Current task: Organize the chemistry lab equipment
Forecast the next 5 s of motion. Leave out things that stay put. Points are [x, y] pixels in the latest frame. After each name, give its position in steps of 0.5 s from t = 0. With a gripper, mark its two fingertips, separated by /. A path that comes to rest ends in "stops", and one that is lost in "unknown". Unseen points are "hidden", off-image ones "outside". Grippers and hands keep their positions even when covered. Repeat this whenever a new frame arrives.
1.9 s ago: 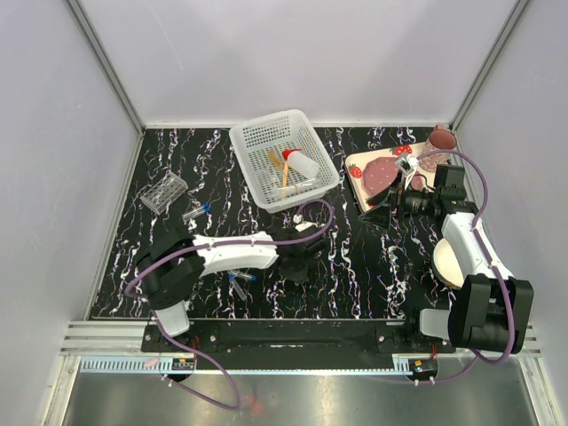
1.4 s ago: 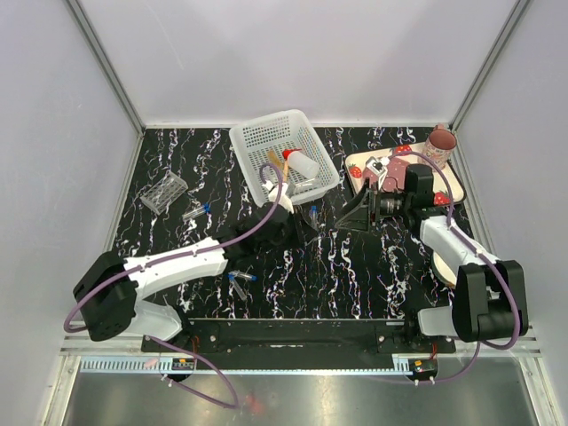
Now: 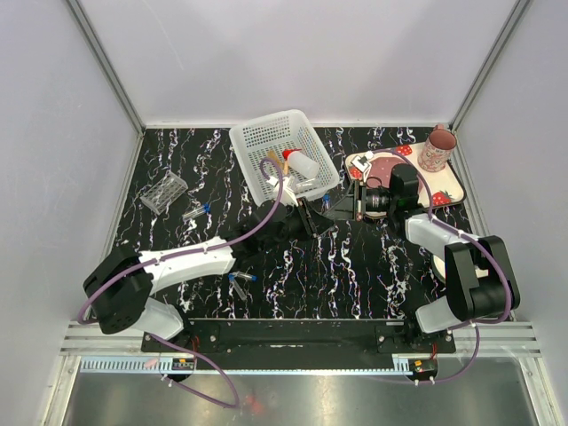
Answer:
blue-capped test tube: [327, 207] [326, 214] [325, 222] [323, 225] [320, 233] [254, 218] hidden hidden hidden hidden hidden
left gripper: [334, 226]/[328, 218] [332, 223]/[328, 216] [331, 220]/[327, 214] [329, 221]/[325, 215] [324, 226]/[321, 221] [252, 217]/[254, 211] [199, 209]/[203, 203] [186, 198]/[190, 193] [176, 187]/[181, 182] [170, 179]/[176, 174] [169, 174]/[174, 169]
right gripper: [325, 216]/[329, 207] [322, 224]/[329, 214] [320, 233]/[328, 221] [319, 236]/[328, 223] [320, 238]/[327, 225] [323, 243]/[327, 223] [328, 247]/[332, 226] [333, 246]/[337, 224] stops

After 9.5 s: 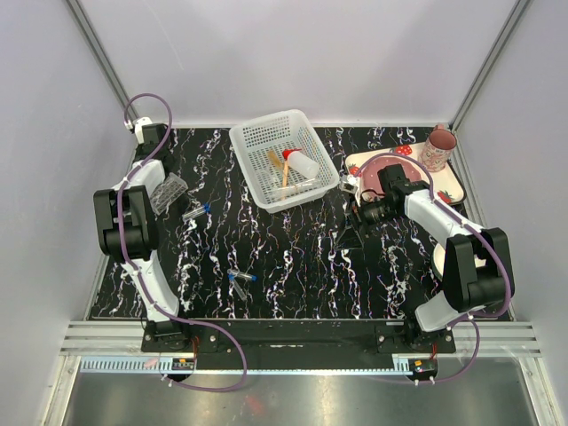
left gripper: [167, 170]/[172, 166] [169, 170]/[174, 167] [169, 171]/[175, 168] [170, 173]/[176, 170] [170, 176]/[176, 172] [168, 177]/[177, 172] [163, 178]/[177, 169] [158, 179]/[177, 167] [166, 206]/[184, 194] [173, 232]/[189, 219] [165, 238]/[180, 225]
right gripper: [334, 248]/[339, 226] [334, 248]/[339, 226] [334, 248]/[339, 226] [335, 247]/[340, 226] [336, 246]/[340, 226] [337, 246]/[341, 225] [337, 246]/[341, 225] [337, 246]/[341, 225] [307, 258]/[294, 243] [277, 271]/[249, 261] [266, 282]/[240, 273]

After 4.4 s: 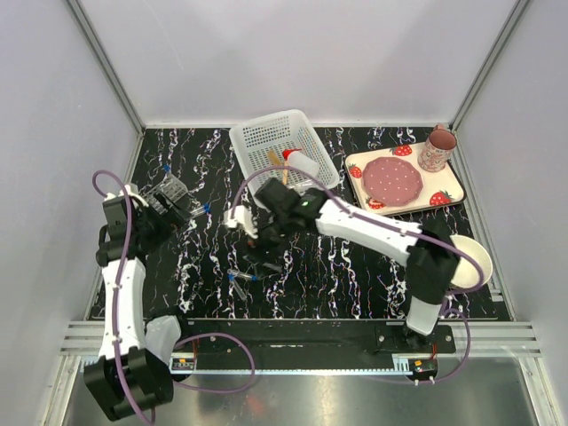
blue-capped test tube: [238, 288] hidden hidden hidden hidden hidden hidden [242, 282] [237, 288] [243, 274] [251, 257]
left gripper: [174, 232]/[190, 218] [166, 237]/[181, 224] [158, 243]/[173, 229] [149, 249]/[164, 235] [149, 249]/[163, 235] [150, 249]/[165, 236] [160, 252]/[175, 238] [168, 254]/[184, 239] [179, 251]/[194, 233] [203, 252]/[217, 232] [230, 255]/[243, 232]
right gripper: [279, 270]/[250, 259] [268, 281]/[241, 271] [256, 292]/[232, 283] [245, 303]/[223, 295] [245, 299]/[226, 293] [244, 294]/[235, 291] [249, 285]/[243, 283] [254, 286]/[249, 282] [252, 292]/[248, 287] [259, 279]/[255, 274] [267, 263]/[264, 258]

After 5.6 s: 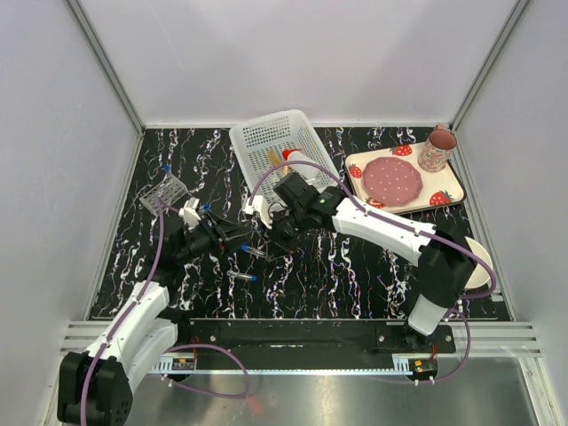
blue-capped test tube: [255, 251] [258, 247] [258, 247] [249, 238] [204, 196] hidden hidden hidden hidden hidden [173, 182]
left gripper: [241, 248]/[254, 231] [246, 249]/[254, 236] [249, 247]/[254, 239] [242, 238]/[245, 233] [192, 193]/[196, 188] [169, 179]/[175, 175] [167, 174]/[174, 171] [169, 175]/[176, 172] [169, 176]/[176, 174] [169, 178]/[176, 174] [161, 173]/[178, 159]
right gripper: [271, 257]/[267, 252] [273, 254]/[270, 248] [274, 254]/[269, 247] [286, 249]/[275, 241] [331, 226]/[309, 222] [351, 236]/[326, 233] stops

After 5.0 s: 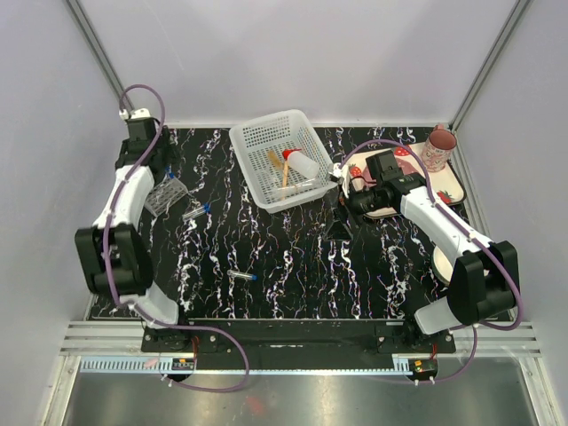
blue-capped test tube: [242, 275] [242, 275] [242, 275] [242, 275] [243, 273] [265, 243] [294, 204] [317, 198] [322, 192] stops
left gripper: [161, 172]/[178, 158] [181, 219]/[198, 203] [165, 239]/[180, 223] [140, 252]/[152, 237] [138, 254]/[151, 239] [177, 243]/[190, 228] [231, 230]/[245, 214] [298, 217]/[308, 207] [315, 207]/[321, 199] [315, 202]/[320, 195] [323, 202]/[327, 197]
right gripper: [351, 239]/[325, 237] [304, 251]/[280, 252] [272, 265]/[249, 262] [244, 280]/[222, 271] [238, 275]/[231, 270] [259, 242]/[258, 237] [290, 198]/[291, 193] [314, 190]/[317, 186] [318, 185]/[320, 180] stops

